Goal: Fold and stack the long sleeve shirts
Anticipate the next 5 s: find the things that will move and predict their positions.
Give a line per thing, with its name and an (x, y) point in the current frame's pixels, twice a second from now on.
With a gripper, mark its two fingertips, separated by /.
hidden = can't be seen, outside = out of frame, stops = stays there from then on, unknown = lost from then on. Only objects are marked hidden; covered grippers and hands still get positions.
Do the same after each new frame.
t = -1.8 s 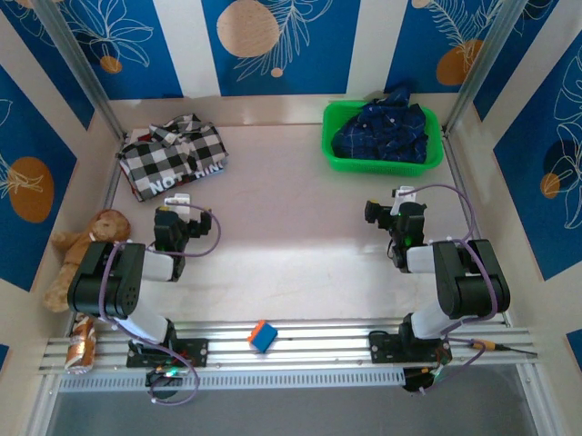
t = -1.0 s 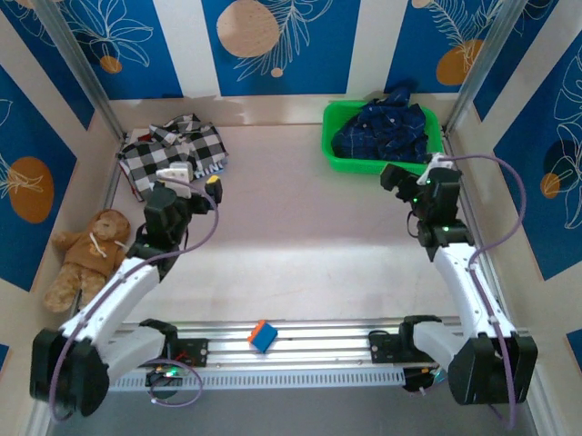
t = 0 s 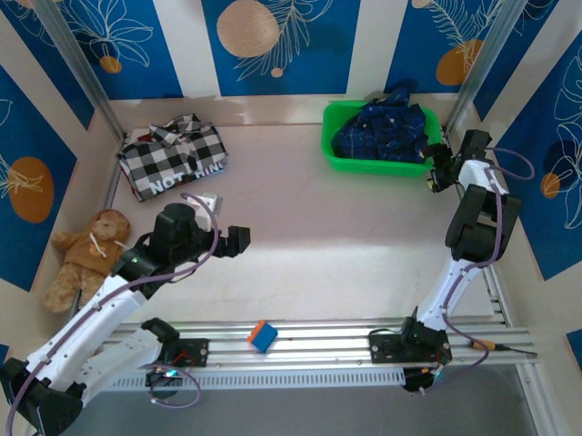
blue plaid shirt: (382, 130) (388, 137) (387, 176) (391, 182) (376, 179) (361, 177) (216, 145) (202, 216) (249, 229) (265, 230) (275, 234)
green plastic basket: (382, 139) (386, 144) (383, 176) (376, 183) (371, 185) (367, 186) (367, 186) (382, 179) (422, 164) (433, 164) (437, 164)
robot's left gripper: (218, 223)/(248, 230) (258, 202)/(287, 211) (339, 156)/(368, 168) (355, 187)/(381, 203) (364, 204)/(372, 209) (351, 145)/(352, 145) (179, 97)/(181, 97) (192, 158)/(193, 159) (231, 182)/(232, 182) (270, 168)/(272, 170) (211, 173)/(244, 175)
robot's right gripper: (422, 155)/(429, 179) (421, 177)/(422, 184) (387, 220)/(388, 231) (361, 228)/(368, 249) (369, 229)/(380, 249) (370, 230)/(386, 245) (307, 225)/(321, 228) (311, 187)/(322, 190) (351, 159)/(363, 162) (352, 149)/(373, 156) (323, 189)/(346, 195)

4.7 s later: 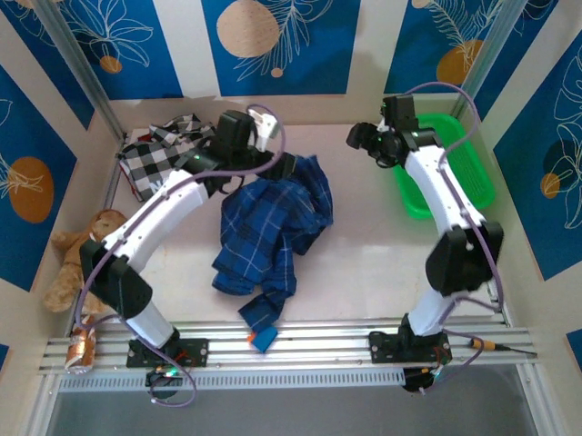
blue plaid shirt: (272, 231) (277, 236) (277, 236) (277, 236) (277, 236) (277, 236) (277, 236) (277, 236) (278, 236) (277, 233) (264, 222)
robot's left gripper: (262, 150)/(289, 160) (208, 214)/(239, 214) (220, 265)/(243, 256) (240, 243)/(266, 249) (247, 226)/(276, 238) (263, 222)/(285, 229) (264, 228)/(285, 232) (261, 253)/(282, 254) (269, 245)/(287, 245) (265, 229)/(266, 229) (217, 171)/(218, 171)
robot's right gripper: (354, 140)/(375, 150) (297, 225)/(320, 228) (289, 241)/(311, 245) (277, 199)/(282, 200) (261, 200)/(266, 201) (271, 201)/(276, 203) (268, 203)/(273, 205) (264, 200)/(269, 203) (263, 205)/(268, 208) (273, 189)/(288, 199) (330, 214)/(348, 223)

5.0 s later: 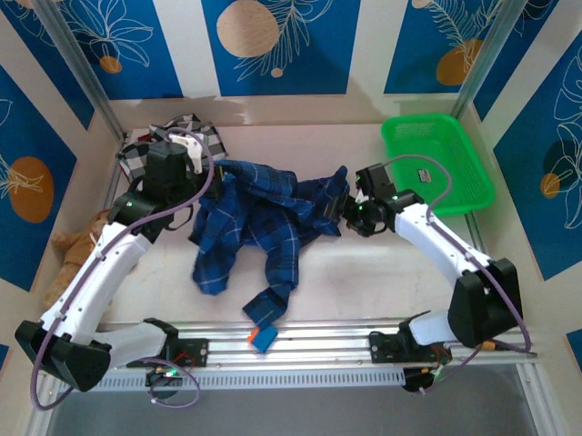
blue plaid shirt: (264, 222) (256, 219) (271, 202) (287, 185) (289, 180) (286, 181) (286, 197) (287, 198) (290, 201) (295, 209) (297, 213)
robot's left gripper: (217, 170)/(217, 170) (205, 161)/(206, 161) (195, 154)/(196, 155) (177, 121)/(179, 121) (174, 106)/(177, 106) (169, 85)/(202, 88) (138, 165)/(179, 160) (184, 233)/(215, 226) (181, 241)/(209, 230) (182, 258)/(207, 243) (188, 219)/(214, 209)
robot's right gripper: (330, 215)/(348, 225) (326, 233)/(339, 238) (357, 180)/(357, 180) (417, 123)/(417, 123) (416, 124)/(417, 125) (368, 93)/(379, 96) (339, 173)/(367, 176) (323, 279)/(349, 283) (342, 273)/(344, 274) (374, 310)/(375, 310) (374, 243)/(388, 252)

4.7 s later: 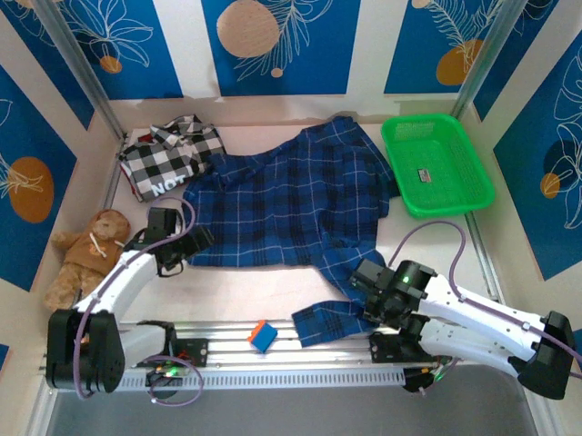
robot's left gripper: (181, 255)/(206, 240) (217, 206)/(238, 201) (200, 227)/(219, 219) (193, 229)/(214, 221) (176, 228)/(203, 215) (182, 267)/(207, 252) (187, 270)/(205, 257) (188, 272)/(196, 265) (189, 269)/(190, 268) (191, 255)/(191, 255) (190, 243)/(190, 243)
robot's right gripper: (373, 315)/(386, 319) (374, 211)/(383, 216) (370, 206)/(375, 209) (375, 197)/(381, 200) (356, 171)/(380, 180) (365, 262)/(388, 273) (369, 275)/(391, 286) (372, 284)/(385, 292) (378, 277)/(378, 277) (379, 257)/(379, 257) (382, 237)/(382, 237)

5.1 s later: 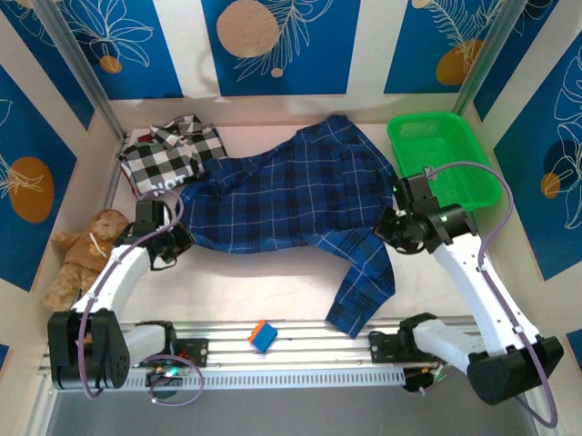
blue plaid shirt: (299, 205) (301, 196) (300, 193) (299, 190) (299, 188) (299, 188) (299, 188) (299, 188) (296, 189) (291, 192) (287, 192)
robot's left gripper: (190, 241)/(190, 241) (188, 230)/(188, 229) (190, 221)/(190, 221) (190, 213)/(190, 213) (174, 213)/(198, 199) (212, 193)/(238, 186) (249, 205)/(270, 202) (241, 214)/(262, 211) (237, 215)/(259, 213) (232, 220)/(254, 217) (230, 222)/(254, 220)
robot's right gripper: (382, 232)/(383, 233) (386, 208)/(387, 208) (382, 186)/(383, 187) (375, 180)/(376, 180) (362, 175)/(375, 177) (358, 224)/(379, 231) (358, 266)/(377, 273) (380, 246)/(380, 246) (382, 246)/(401, 253) (371, 264)/(382, 271) (382, 230)/(382, 230)

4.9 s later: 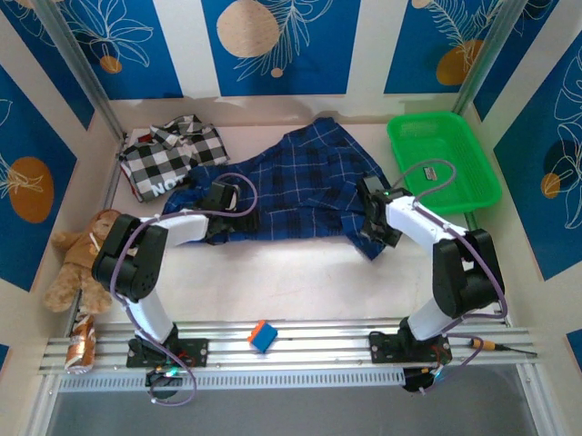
blue plaid shirt: (287, 193) (287, 192) (285, 192) (280, 195) (276, 199) stops
robot's left gripper: (230, 222)/(254, 220) (229, 223)/(254, 220) (228, 224)/(253, 221) (228, 229)/(254, 224) (228, 232)/(254, 226) (213, 228)/(239, 217) (215, 222)/(242, 214) (240, 219)/(260, 213) (249, 218)/(261, 214) (251, 213)/(252, 213) (223, 220)/(223, 219)
robot's right gripper: (381, 239)/(382, 239) (386, 197)/(386, 197) (400, 200)/(401, 200) (350, 167)/(351, 167) (322, 202)/(323, 202) (271, 211)/(281, 203) (289, 206)/(319, 197) (319, 243)/(350, 237) (327, 245)/(358, 243) (330, 238)/(361, 241) (338, 225)/(368, 232)

